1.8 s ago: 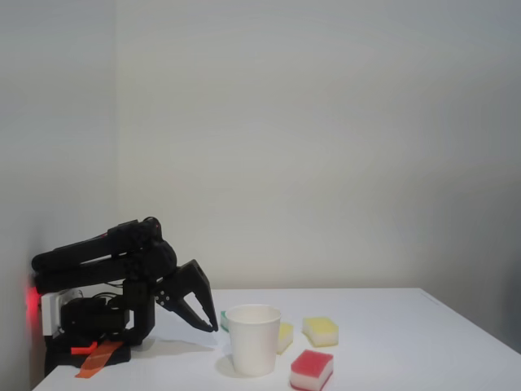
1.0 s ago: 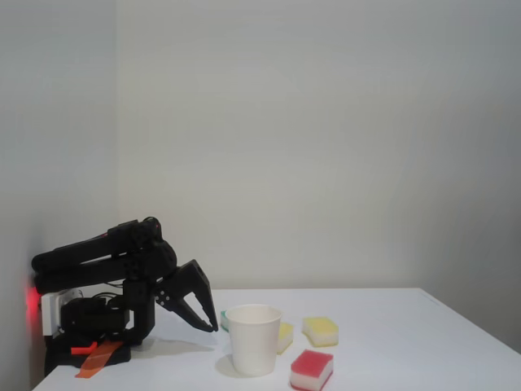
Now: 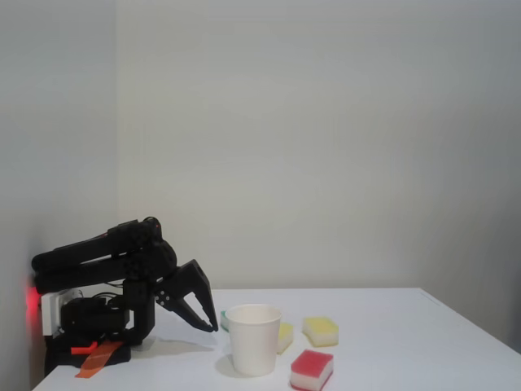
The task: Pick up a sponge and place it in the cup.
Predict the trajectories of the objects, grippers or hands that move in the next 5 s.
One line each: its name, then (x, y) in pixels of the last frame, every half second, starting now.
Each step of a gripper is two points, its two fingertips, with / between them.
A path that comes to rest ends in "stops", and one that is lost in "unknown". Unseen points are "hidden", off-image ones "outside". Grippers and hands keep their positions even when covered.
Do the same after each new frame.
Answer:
yellow and white sponge: (276, 337) (276, 337) (276, 337) (276, 337) (276, 337) (274, 336) (267, 332) (271, 333) (283, 306) (293, 264) (274, 268)
black robot gripper: (211, 331)/(217, 330) (211, 331)/(217, 330) (205, 315)/(211, 315) (225, 311)/(243, 312) (246, 306)/(275, 309) (255, 312)/(289, 317) (252, 325)/(287, 333) (262, 328)/(286, 335) (276, 303)/(294, 306) (282, 263)/(301, 266) (261, 268)/(281, 278)

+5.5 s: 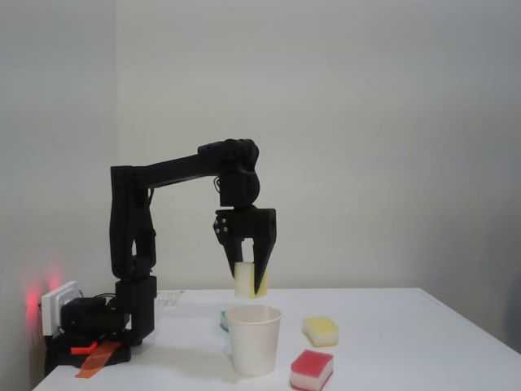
yellow and white sponge: (252, 280) (253, 298) (254, 316) (255, 323) stops
black robot gripper: (236, 280)/(256, 293) (246, 273)/(266, 279) (255, 266)/(276, 265) (240, 281)/(255, 280) (211, 312)/(217, 314) (205, 323)/(211, 323) (208, 321)/(213, 320) stops

